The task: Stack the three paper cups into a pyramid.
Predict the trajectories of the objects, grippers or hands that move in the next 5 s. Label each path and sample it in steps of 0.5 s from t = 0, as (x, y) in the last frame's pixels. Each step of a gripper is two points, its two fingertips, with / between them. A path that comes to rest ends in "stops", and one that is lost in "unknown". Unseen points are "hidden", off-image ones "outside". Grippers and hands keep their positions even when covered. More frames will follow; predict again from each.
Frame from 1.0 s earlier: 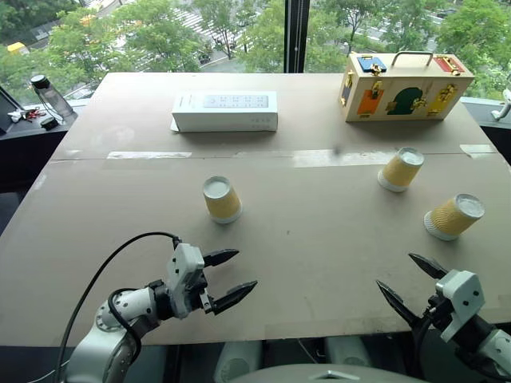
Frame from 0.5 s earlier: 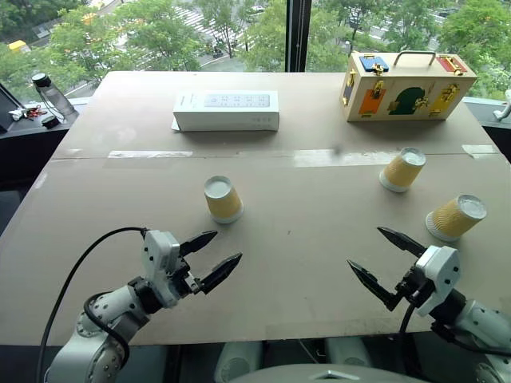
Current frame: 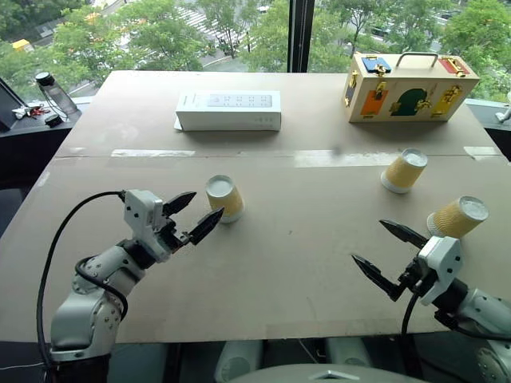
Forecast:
yellow paper cup: (224, 199) (232, 197) (267, 191) (279, 198) (277, 198) (277, 198) (277, 198) (273, 199) stops
yellow paper cup: (457, 219) (457, 219) (457, 219) (457, 219) (457, 219) (457, 219) (457, 219) (440, 214) (370, 205) (317, 205) (305, 203)
left gripper: (196, 192)/(224, 207) (218, 181)/(242, 198) (257, 175)/(273, 191) (273, 180)/(287, 203) (249, 175)/(264, 199) (272, 208)/(274, 251) (281, 217)/(282, 264) (265, 209)/(271, 250) (233, 214)/(241, 250) (209, 221)/(220, 254) (204, 222)/(216, 255)
right gripper: (351, 255)/(379, 220) (350, 259)/(381, 224) (353, 256)/(388, 225) (357, 261)/(395, 231) (378, 218)/(426, 199) (448, 210)/(490, 199) (450, 204)/(488, 202) (434, 203)/(464, 198) (365, 198)/(386, 184) (310, 203)/(325, 183) (294, 208)/(315, 178)

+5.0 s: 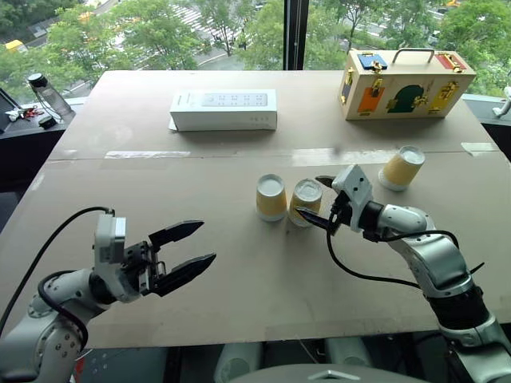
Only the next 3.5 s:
yellow paper cup: (401, 168) (399, 168) (375, 167) (338, 167) (300, 166) (295, 169) (297, 171) (298, 172)
left gripper: (204, 222)/(216, 255) (212, 205)/(224, 241) (206, 203)/(220, 241) (192, 210)/(207, 245) (177, 217)/(194, 250) (170, 212)/(187, 244) (173, 208)/(189, 238) (181, 212)/(198, 236)
right gripper: (294, 208)/(315, 178) (368, 159)/(394, 151) (362, 152)/(382, 144) (323, 157)/(340, 140) (284, 163)/(298, 136) (278, 168)/(290, 138) (288, 169)/(302, 135) (301, 164)/(320, 124)

